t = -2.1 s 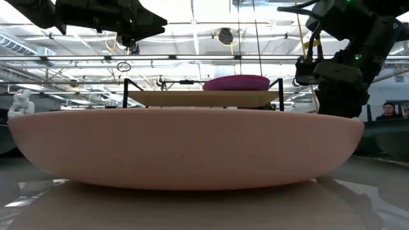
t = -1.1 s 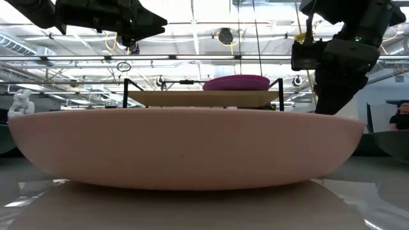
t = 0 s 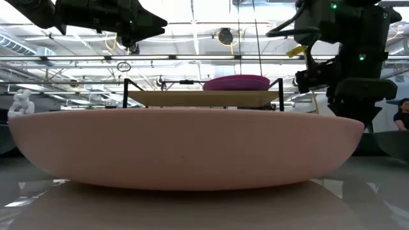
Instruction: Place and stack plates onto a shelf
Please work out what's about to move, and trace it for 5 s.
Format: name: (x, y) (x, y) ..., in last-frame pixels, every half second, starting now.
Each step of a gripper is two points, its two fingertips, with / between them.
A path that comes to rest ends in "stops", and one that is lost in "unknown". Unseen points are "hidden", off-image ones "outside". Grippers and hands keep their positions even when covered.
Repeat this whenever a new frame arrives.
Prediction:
dark green plate: (339, 144) (311, 100) (284, 56) (236, 69) (236, 73) (236, 80) stops
robot's left gripper: (165, 30)/(167, 24) (165, 31)/(167, 24) (165, 29)/(167, 23) (165, 31)/(167, 25) (165, 31)/(167, 25) (166, 30)/(167, 23) (166, 26)/(164, 18) (183, 52)/(180, 47) (181, 99)/(170, 96) (175, 139)/(165, 142) (178, 131)/(177, 132)
robot's right gripper: (345, 143)/(344, 142) (338, 95)/(338, 95) (273, 41)/(273, 41) (236, 64)/(236, 64) (238, 55)/(239, 54) (247, 34)/(248, 35) (247, 17)/(248, 21) (268, 13)/(268, 19) (275, 18)/(274, 23) stops

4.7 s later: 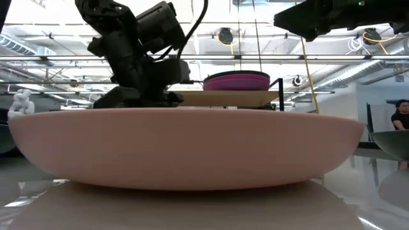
beige plate: hidden (210, 33) (215, 19) (225, 38) (233, 71) (236, 75) stops
robot's left gripper: (173, 147)/(166, 150) (191, 79)/(190, 79) outside (221, 39)/(221, 39) (227, 62)/(227, 64) (218, 33)/(218, 34) (219, 1)/outside (202, 20)/(203, 15) (181, 31)/(181, 26) stops
robot's right gripper: (276, 16)/(274, 22) (276, 16)/(274, 22) (275, 11)/(274, 17) (275, 11)/(274, 17) (275, 13)/(274, 19) (275, 15)/(274, 20) (276, 21)/(275, 26) (278, 35)/(278, 39) (281, 19)/(278, 24) (352, 46)/(336, 62) (399, 112)/(376, 121)

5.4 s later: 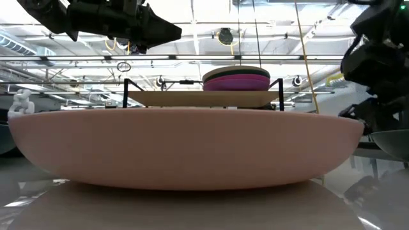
dark gray plate: (403, 146) (403, 146) (382, 98) (289, 13) (219, 4) (177, 28) (172, 67) (173, 76) (173, 82) (171, 88) (171, 88)
robot's left gripper: (181, 35)/(181, 31) (181, 36)/(181, 32) (154, 35)/(155, 31) (136, 25)/(136, 21) (133, 22)/(133, 17) stops
robot's right gripper: outside/(385, 137) (402, 140)/(400, 140) (347, 105)/(347, 105) (253, 20)/(253, 20) (217, 1)/(217, 1) (193, 33)/(193, 33) (190, 67)/(190, 67) (192, 73)/(192, 74) (194, 80)/(195, 80) (192, 69)/(194, 70) (200, 26)/(201, 27)

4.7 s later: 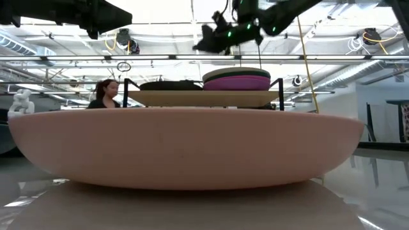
robot's left gripper: (133, 21)/(133, 17) (133, 21)/(133, 17) (133, 15)/(133, 11) (132, 12)/(133, 7) (132, 14)/(133, 10) (133, 8)/(134, 3) (129, 54)/(128, 49) (107, 104)/(103, 102) (101, 121)/(97, 120) (103, 126)/(96, 124) (102, 135)/(91, 134)
robot's right gripper: (194, 47)/(196, 48) (209, 15)/(210, 17) (243, 7)/(244, 9) (255, 0)/(255, 3) (256, 4)/(255, 8) (258, 15)/(257, 18) stops

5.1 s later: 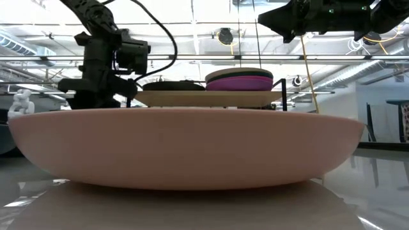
dark gray plate: (59, 143) (59, 143) (63, 124) (86, 98) (162, 56) (172, 71) (174, 57) (179, 71) (175, 85) stops
robot's left gripper: (97, 137)/(87, 135) (78, 146)/(67, 147) (72, 139)/(71, 139) (103, 87)/(103, 87) (149, 48)/(149, 48) (156, 75)/(156, 74) (161, 50)/(161, 49) (163, 71)/(164, 70) (160, 57)/(163, 54) (153, 4)/outside (156, 5)/outside
robot's right gripper: (259, 16)/(258, 19) (259, 16)/(258, 19) (259, 16)/(258, 19) (259, 16)/(258, 19) (259, 16)/(258, 19) (259, 15)/(258, 18) (259, 16)/(258, 19) (259, 16)/(258, 19) (259, 15)/(258, 19) (257, 14)/(256, 17) (241, 31)/(240, 35)

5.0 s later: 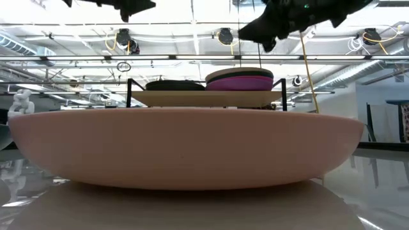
pink plate: (187, 148) (187, 148) (187, 148) (218, 149) (249, 123) (205, 55) (181, 57) (177, 78) (175, 83) stops
robot's left gripper: (156, 5)/outside (158, 25)/(158, 19) (158, 31)/(158, 25) (159, 30)/(159, 23) (158, 31)/(158, 24) outside (145, 1)/outside (145, 5)/outside (146, 37)/(145, 28) (117, 91)/(113, 83) (52, 115)/(35, 102)
robot's right gripper: (241, 31)/(240, 35) (237, 65)/(233, 70) (220, 86)/(209, 99) (215, 138)/(208, 146) (197, 103)/(197, 103) (215, 17)/(215, 17) (195, 59)/(195, 59) (194, 71)/(195, 72) (200, 30)/(202, 34) outside outside

